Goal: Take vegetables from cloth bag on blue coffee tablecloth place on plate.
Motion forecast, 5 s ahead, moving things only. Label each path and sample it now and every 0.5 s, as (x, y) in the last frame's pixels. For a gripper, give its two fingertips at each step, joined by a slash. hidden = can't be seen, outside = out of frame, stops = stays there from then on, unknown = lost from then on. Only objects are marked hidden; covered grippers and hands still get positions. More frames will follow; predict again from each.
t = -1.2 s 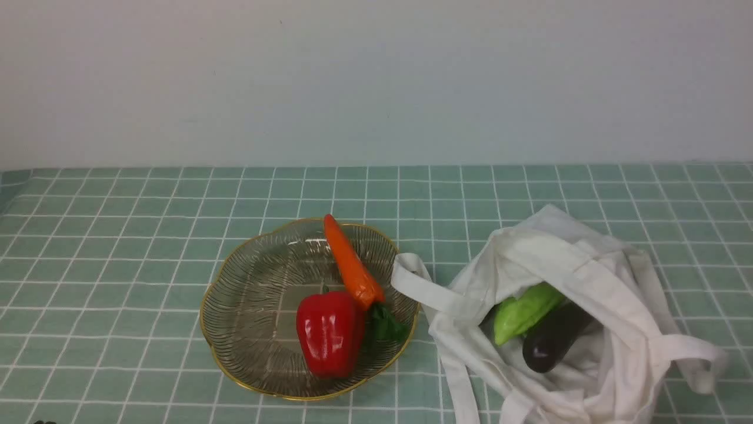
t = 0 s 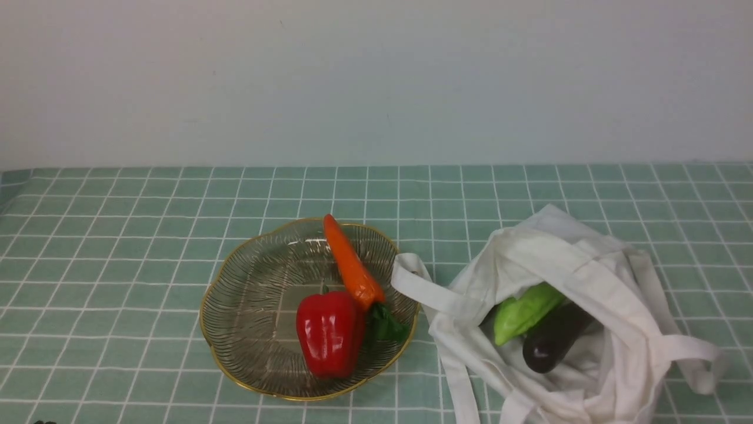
dark purple eggplant: (562, 331) (562, 331) (562, 331) (562, 331) (561, 331) (575, 344) (470, 332) (333, 314) (272, 316) (267, 323) (267, 323)
red bell pepper: (331, 333) (331, 333) (331, 333) (331, 333) (331, 333) (331, 333) (331, 329) (332, 324) (328, 319) stops
light green gourd: (525, 312) (525, 312) (525, 312) (523, 314) (517, 319) (534, 316) (540, 315) stops
robot's right gripper: outside outside (566, 339)/(566, 339) (533, 340)/(573, 350) (523, 323)/(577, 340) (550, 360)/(587, 365) (431, 373)/(467, 366) (279, 329)/(312, 319) (252, 317)/(306, 298) (415, 94)/(417, 93) outside

